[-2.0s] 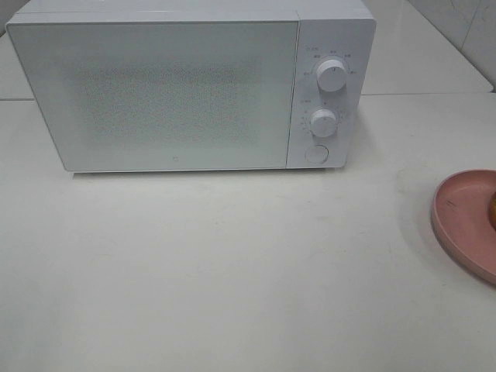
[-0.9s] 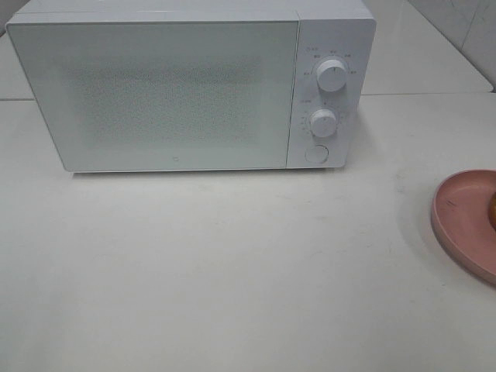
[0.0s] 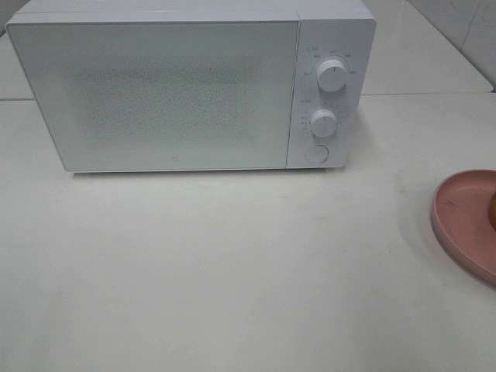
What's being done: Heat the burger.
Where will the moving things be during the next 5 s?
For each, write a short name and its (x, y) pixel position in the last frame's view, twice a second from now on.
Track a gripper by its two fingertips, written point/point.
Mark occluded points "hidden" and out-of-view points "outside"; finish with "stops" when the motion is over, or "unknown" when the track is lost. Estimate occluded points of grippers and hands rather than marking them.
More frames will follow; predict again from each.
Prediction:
black robot gripper: outside outside (443, 105)/(448, 108) (404, 108)/(408, 111) (354, 112)/(358, 115) (331, 150)/(334, 153) (331, 152)/(334, 155) (339, 160)/(341, 164) (347, 167)/(348, 172) (336, 175)/(336, 180) (327, 172)/(328, 177)

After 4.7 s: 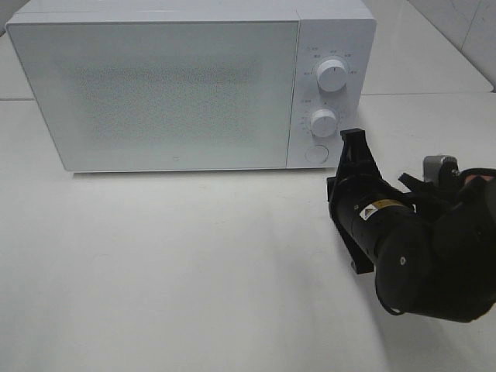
white microwave door: (164, 96) (164, 96) (164, 96) (164, 96) (164, 96) (149, 130) (126, 150) (112, 161) stops
black robot gripper: (331, 178)/(332, 183) (325, 168)/(326, 172) (319, 158)/(320, 162) (317, 154)/(317, 158) (315, 153)/(316, 157) (315, 152)/(315, 156) (315, 151)/(316, 155) (315, 150)/(316, 154) (322, 158)/(323, 162) (317, 175)/(320, 178) (347, 192)/(352, 193)

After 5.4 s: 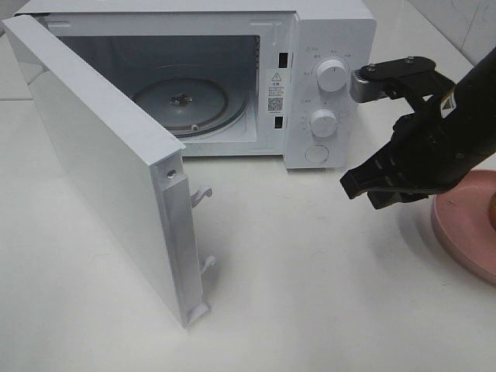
pink plate: (494, 228) (494, 228) (494, 228) (494, 228) (494, 228) (494, 228) (494, 227) (494, 219) hidden hidden (494, 188)
burger: (494, 203) (494, 203) (494, 203) (494, 203) hidden hidden (494, 203) hidden hidden hidden (494, 146)
black robot gripper: (375, 205)/(385, 202) (402, 217)/(423, 209) (421, 229)/(457, 216) (413, 245)/(471, 224) (417, 253)/(471, 230) (426, 256)/(465, 235) (444, 249)/(461, 234) (468, 245)/(477, 230) (483, 244)/(490, 228) (486, 244)/(491, 228) (478, 243)/(482, 227)

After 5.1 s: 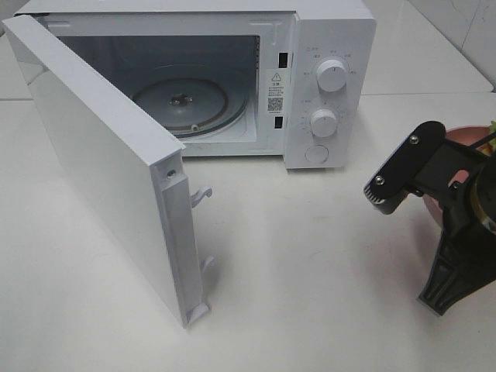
pink plate: (494, 188) (460, 198) (431, 211) (425, 216) (420, 218) (395, 217) (380, 200) (369, 188) (359, 184) (348, 181) (312, 173)
burger: (494, 146) (476, 152) (442, 163) (431, 167) (422, 166) (384, 162) (360, 146) (349, 138) (338, 137) (328, 136) (297, 126)
black robot gripper: (477, 243)/(481, 227) (452, 262)/(455, 244) (443, 278)/(445, 259) (454, 282)/(457, 262) (466, 279)/(468, 259) (455, 272)/(456, 254) (444, 248)/(447, 231) (437, 229)/(440, 213) (429, 220)/(431, 204) (420, 211)/(423, 196) (386, 201)/(389, 187)

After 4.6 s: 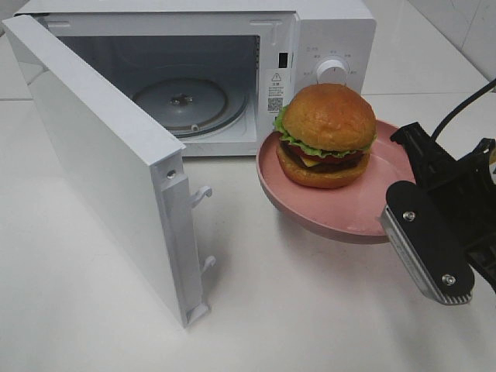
pink plate: (346, 180) (305, 171) (276, 163) (246, 154) (224, 144) (209, 142) (197, 135) (187, 126) (181, 117) (177, 106) (175, 102)
burger: (325, 136) (291, 125) (261, 120) (231, 115) (210, 108) (195, 109) (183, 104) (173, 98) (168, 92) (163, 83) (161, 79)
black robot gripper: (419, 209)/(421, 194) (378, 199)/(381, 184) (342, 186)/(345, 172) (306, 173)/(308, 159) (279, 159)/(281, 146) (259, 155)/(262, 142) (242, 147)/(244, 135) (225, 139)/(227, 127) (211, 131)/(213, 120) (199, 122)/(201, 111) (194, 119)/(196, 108)

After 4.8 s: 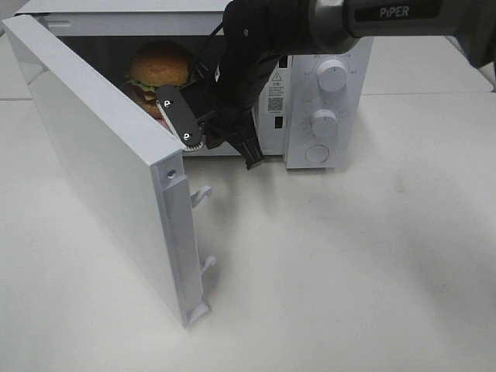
black robot gripper: (195, 119)/(196, 109) (194, 119)/(196, 108) (194, 119)/(195, 107) (193, 119)/(195, 106) (205, 136)/(205, 92) (227, 143)/(225, 84) (253, 145)/(250, 80) (274, 162)/(273, 90) (298, 174)/(302, 98) (346, 197)/(367, 138) (394, 220)/(431, 178)

